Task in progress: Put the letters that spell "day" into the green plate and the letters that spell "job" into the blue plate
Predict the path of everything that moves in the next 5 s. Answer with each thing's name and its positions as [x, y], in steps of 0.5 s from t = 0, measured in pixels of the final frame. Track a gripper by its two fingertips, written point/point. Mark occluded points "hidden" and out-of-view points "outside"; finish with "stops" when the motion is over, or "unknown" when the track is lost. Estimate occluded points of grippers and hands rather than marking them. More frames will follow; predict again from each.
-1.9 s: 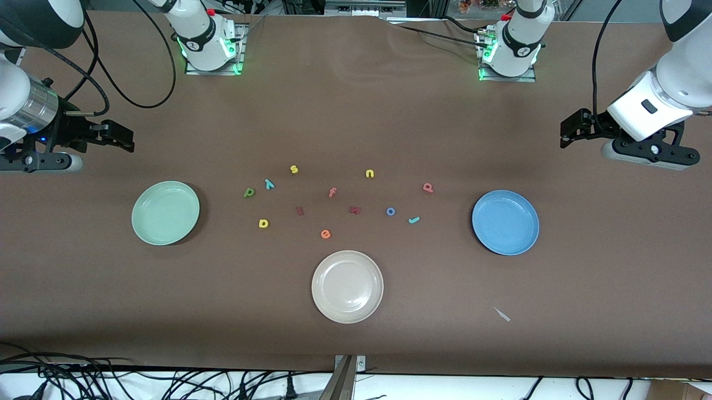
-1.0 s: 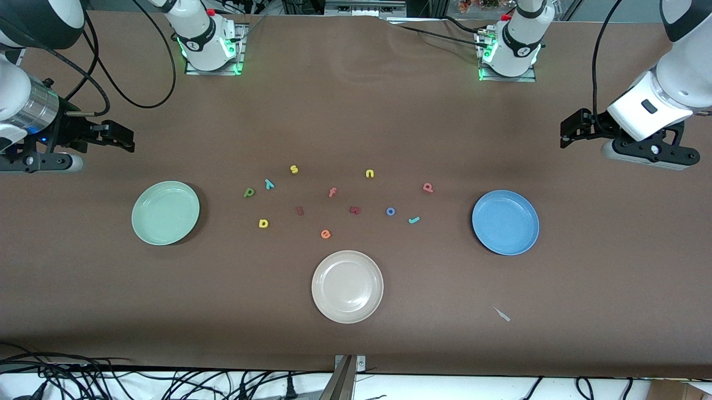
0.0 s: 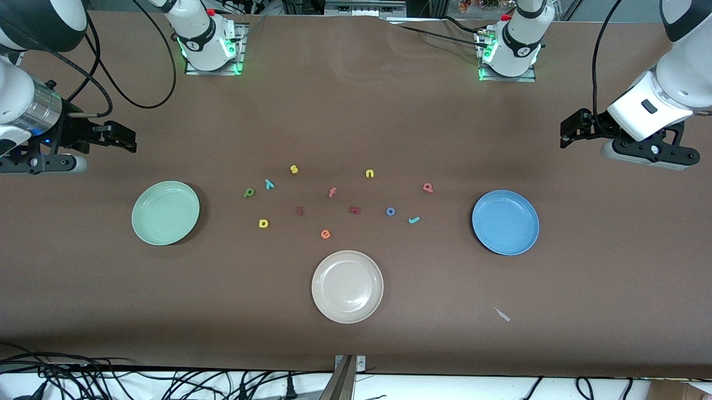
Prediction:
robot's left gripper: [564, 143]/[608, 151] [564, 143]/[608, 151] [559, 146]/[603, 154] [559, 147]/[602, 155] [558, 147]/[602, 155] [558, 147]/[602, 156] [558, 150]/[601, 158] [537, 157]/[577, 167] [475, 169]/[510, 185] [424, 188]/[451, 209] [410, 203]/[427, 229]
robot's right gripper: [91, 150]/[134, 149] [91, 150]/[134, 149] [91, 150]/[133, 149] [91, 150]/[133, 149] [91, 150]/[133, 149] [91, 150]/[133, 149] [92, 150]/[134, 149] [92, 150]/[134, 149] [91, 151]/[134, 149] [93, 153]/[136, 151] [116, 164]/[156, 161]

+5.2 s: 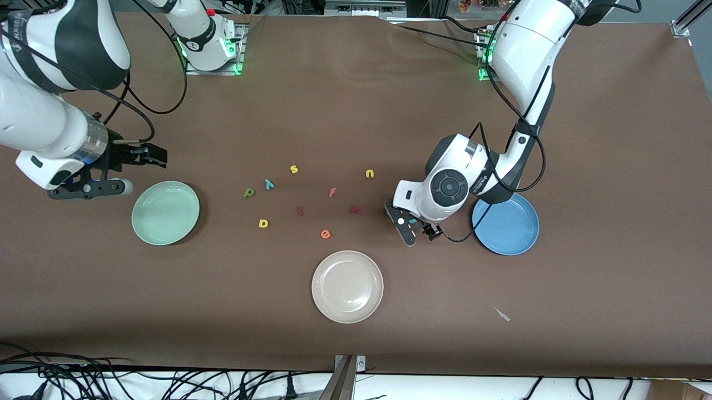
robot's left gripper: [410, 204]/[425, 230] [407, 204]/[418, 227] [409, 208]/[417, 224] [411, 214]/[413, 218] [438, 203]/[439, 206] [499, 216]/[501, 219] [496, 214]/[505, 226] [444, 177]/[471, 193] [413, 175]/[442, 178] [411, 181]/[434, 182] [418, 186]/[435, 187]
robot's right gripper: [124, 168]/[164, 165] [171, 182]/[207, 181] [211, 183]/[242, 185] [227, 183]/[257, 188] [229, 191]/[257, 197] [231, 190]/[258, 197] [235, 189]/[259, 195] [238, 190]/[258, 194] [242, 190]/[255, 194] stops

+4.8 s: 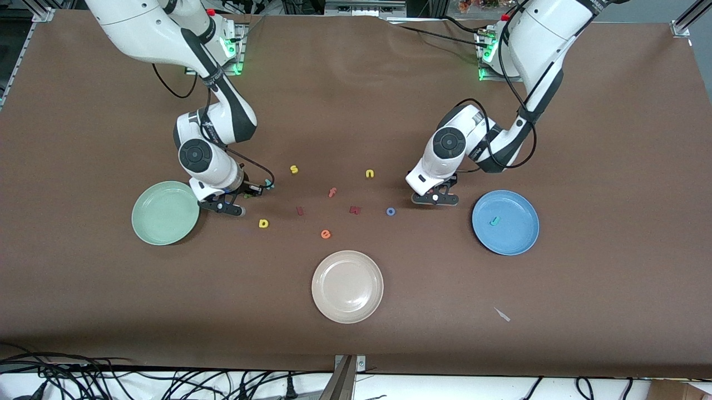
robot's left gripper: [417, 185]/[437, 186] [422, 187]/[431, 188] [431, 189]/[440, 189] [474, 200]/[484, 202] [505, 207]/[519, 210] [455, 202]/[486, 212] [399, 198]/[427, 211] [380, 203]/[405, 215] [379, 207]/[398, 216] [388, 211]/[396, 214] [435, 215]/[443, 219]
robot's right gripper: [246, 191]/[255, 193] [246, 192]/[254, 194] [233, 198]/[242, 199] [190, 203]/[200, 203] [167, 207]/[178, 205] [178, 203]/[209, 199] [217, 193]/[247, 187] [236, 187]/[265, 179] [250, 185]/[277, 175] [256, 187]/[280, 175] [261, 187]/[279, 177]

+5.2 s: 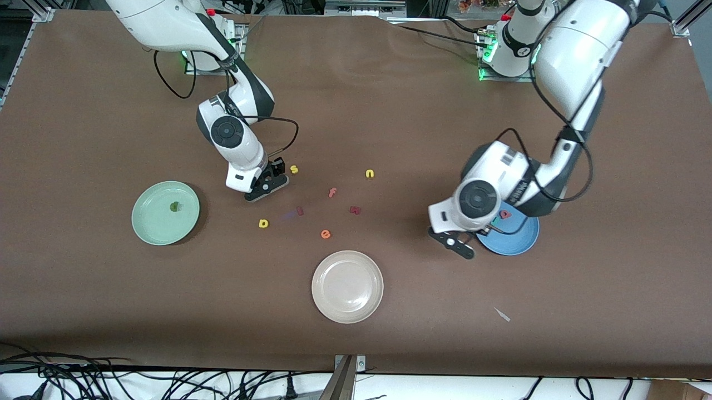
teal letter y: hidden hidden hidden hidden hidden [212, 203] [182, 209] [182, 216] hidden [182, 216] [182, 216]
robot's left gripper: [461, 220]/[469, 225] [495, 223]/[511, 235] [491, 208]/[522, 229] [532, 186]/[576, 201] [587, 154]/[632, 161] [589, 152]/[632, 156] [593, 162]/[636, 166] stops
robot's right gripper: [262, 186]/[277, 179] [264, 187]/[274, 182] [266, 186]/[271, 184] [267, 188]/[271, 186] [257, 192]/[261, 190] [207, 198]/[212, 197] [172, 205]/[176, 204] [173, 212]/[197, 207] [201, 210]/[232, 207] [243, 212]/[272, 213] [249, 218]/[277, 220]

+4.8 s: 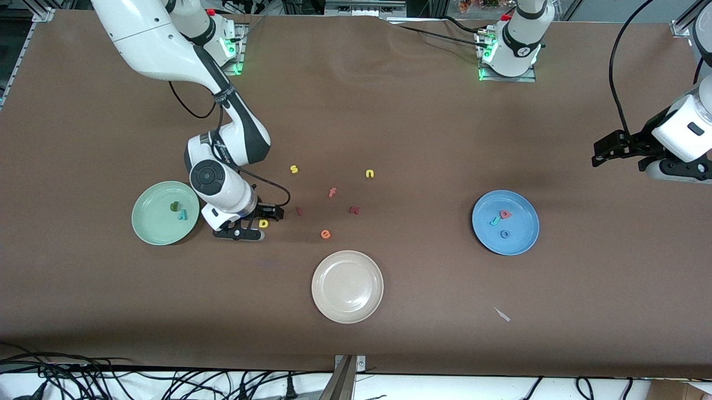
yellow letter a: [264, 223] [264, 223] [264, 223] hidden hidden hidden hidden hidden hidden hidden [185, 208]
robot's right gripper: [248, 216]/[277, 218] [252, 220]/[278, 222] [255, 223]/[276, 224] [260, 226]/[269, 227] [259, 225]/[267, 225] [215, 222]/[224, 221] [186, 208]/[195, 207] [176, 210]/[200, 207] [180, 203]/[212, 197] [184, 183]/[218, 174] [158, 159]/[196, 149]

